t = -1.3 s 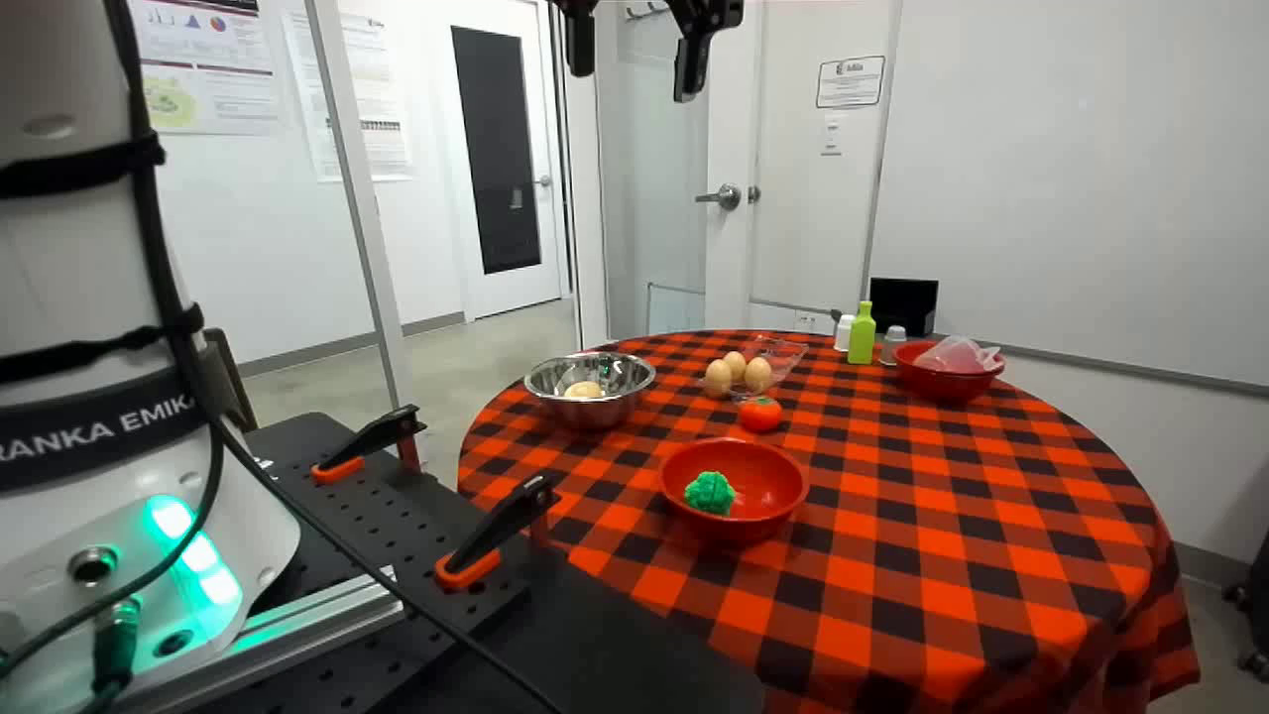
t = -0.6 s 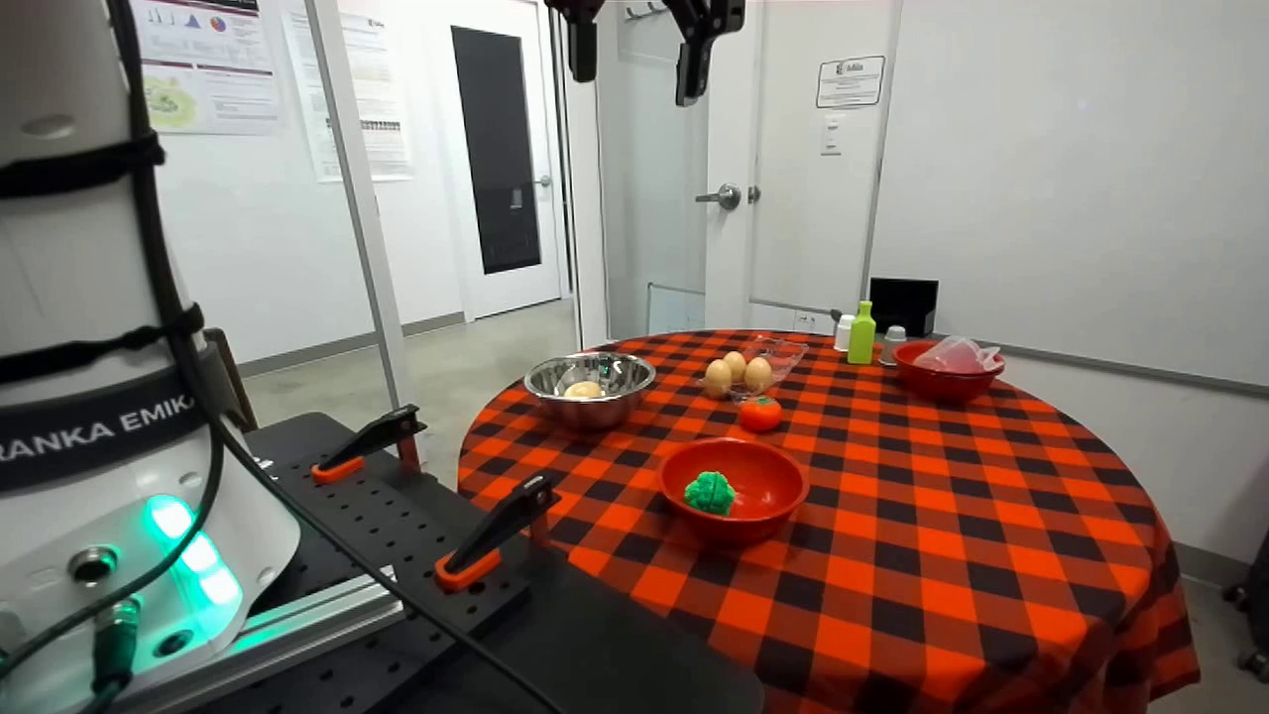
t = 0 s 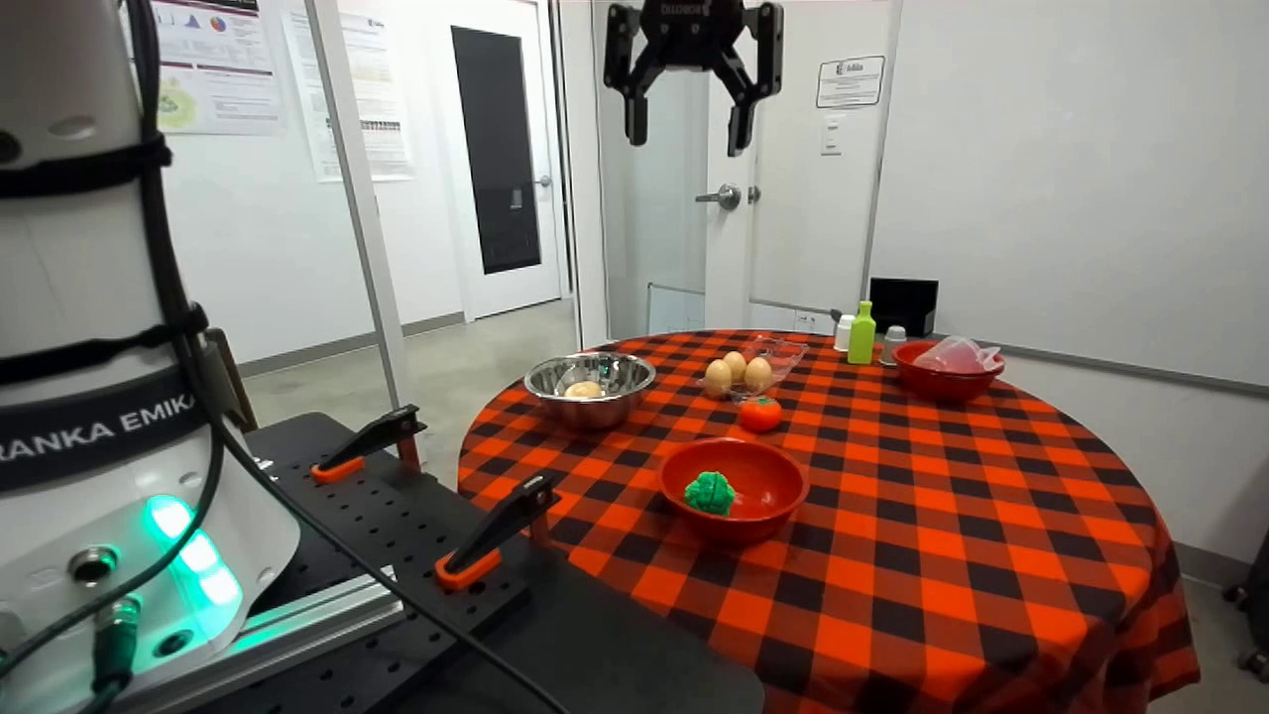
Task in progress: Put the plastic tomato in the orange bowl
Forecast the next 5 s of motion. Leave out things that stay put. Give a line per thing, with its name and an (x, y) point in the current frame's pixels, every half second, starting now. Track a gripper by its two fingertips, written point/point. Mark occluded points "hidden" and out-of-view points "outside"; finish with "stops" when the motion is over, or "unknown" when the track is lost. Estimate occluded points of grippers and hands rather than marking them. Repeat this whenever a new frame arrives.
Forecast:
red plastic tomato: (759, 415) (759, 415) (759, 415) (759, 415) (759, 415) (759, 415) (759, 415) (759, 415) (762, 415) (766, 409) (775, 393)
gripper: (737, 157)/(647, 149) (768, 233)/(689, 227) (798, 294)/(728, 288) (804, 345)/(740, 335) (797, 375)/(738, 363) (795, 399)/(738, 388) (791, 411)/(734, 403) (794, 420)/(737, 411) (784, 425)/(746, 419) (784, 421)/(746, 415) (797, 404)/(755, 396)

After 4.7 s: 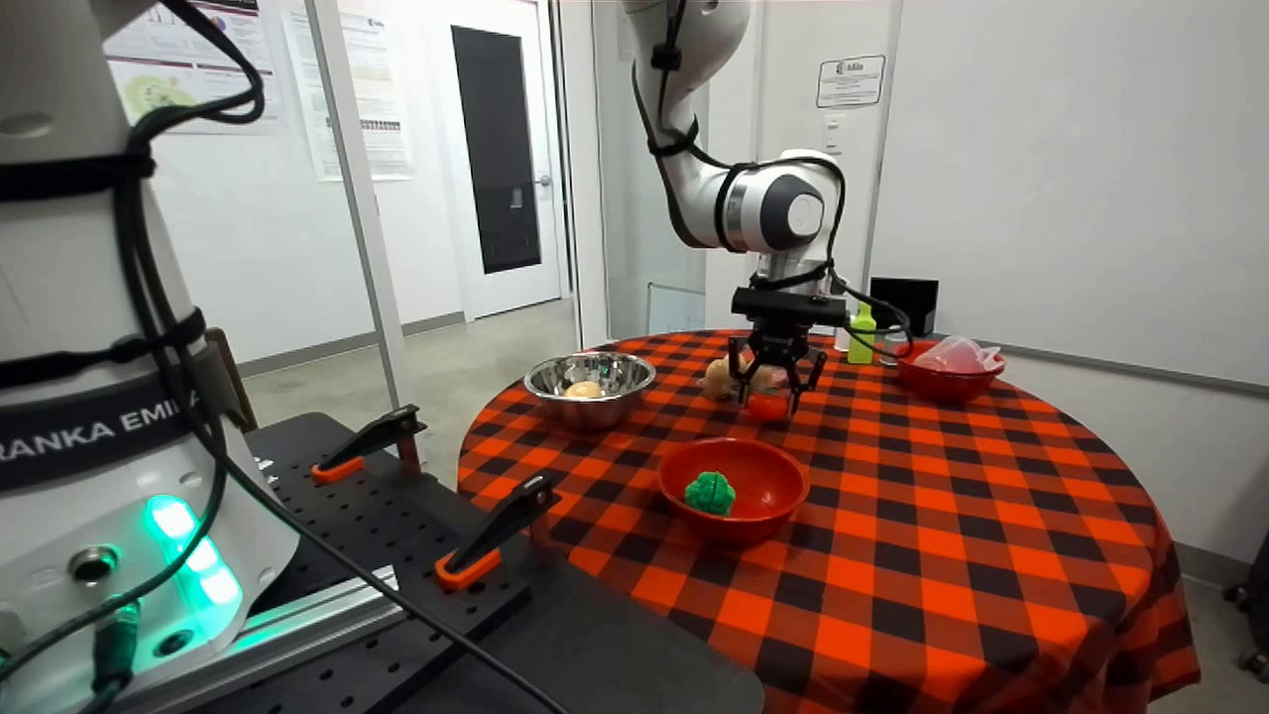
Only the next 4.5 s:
red plastic tomato: (767, 407) (779, 386) (762, 403) (743, 424) (732, 444) (741, 466) (750, 487) (757, 491) stops
gripper: (786, 416)/(748, 409) (800, 399)/(757, 389) (768, 415)/(726, 395) (745, 444)/(706, 421) (755, 467)/(718, 444) (763, 491)/(726, 468) (775, 500)/(731, 472) (787, 491)/(731, 457) (787, 431)/(730, 404) (779, 392)/(716, 371)

